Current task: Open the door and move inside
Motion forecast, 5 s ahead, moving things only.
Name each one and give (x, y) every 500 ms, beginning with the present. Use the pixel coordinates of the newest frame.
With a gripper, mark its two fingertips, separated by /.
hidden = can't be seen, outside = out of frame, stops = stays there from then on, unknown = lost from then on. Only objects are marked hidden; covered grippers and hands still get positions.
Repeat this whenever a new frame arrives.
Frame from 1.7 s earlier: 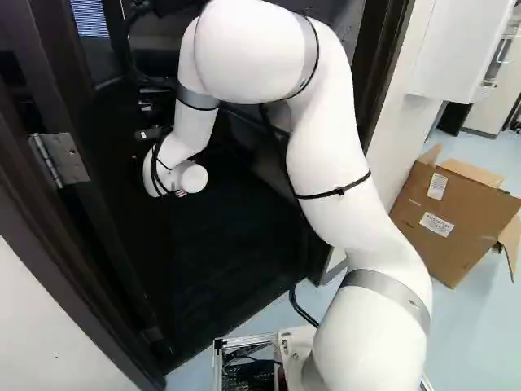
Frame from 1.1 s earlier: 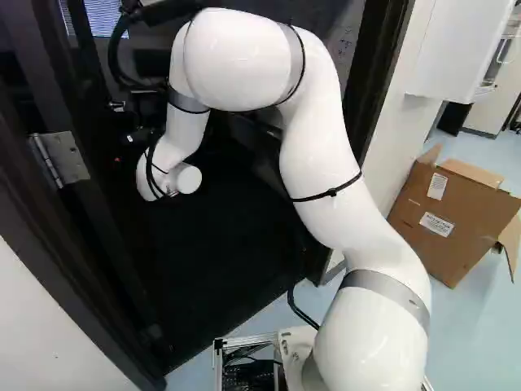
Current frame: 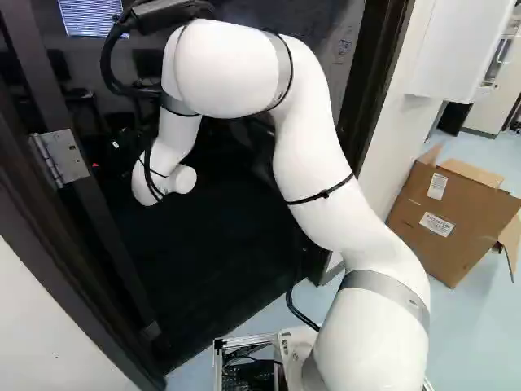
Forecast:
robot's right gripper: (96, 163)/(131, 146) (119, 157)/(154, 145) (138, 154)/(172, 144) (155, 152)/(188, 144) (169, 154)/(203, 147) (181, 157)/(215, 150) (194, 159)/(228, 153) (208, 161)/(242, 155) (222, 162)/(257, 157) (236, 163)/(271, 159) (250, 162)/(285, 160)

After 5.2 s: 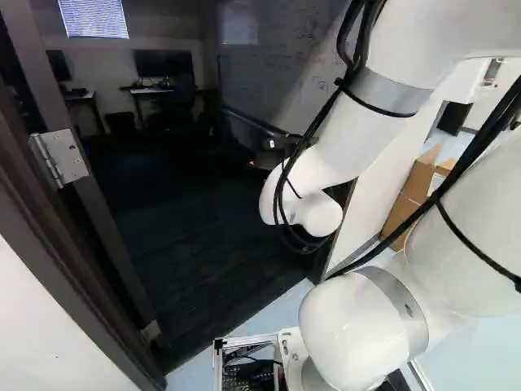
dark door with window: (65, 160) (58, 164) (56, 173) (55, 183) (59, 188) (72, 185) (84, 182) (85, 188) (77, 199) (69, 210) (60, 228)

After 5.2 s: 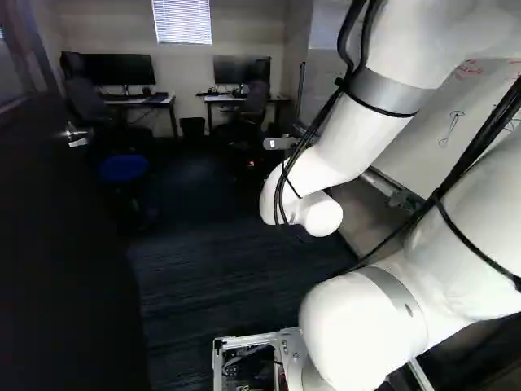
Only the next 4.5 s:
dark door with window: (57, 235) (49, 255) (45, 286) (37, 315) (31, 354) hidden hidden hidden hidden hidden
robot's right gripper: (251, 162)/(286, 160) (251, 162)/(286, 160) (251, 162)/(286, 160) (251, 162)/(286, 160) (251, 162)/(286, 160) (251, 162)/(286, 160) (251, 162)/(286, 160) (251, 162)/(286, 160) (253, 163)/(288, 161) (261, 169)/(296, 168)

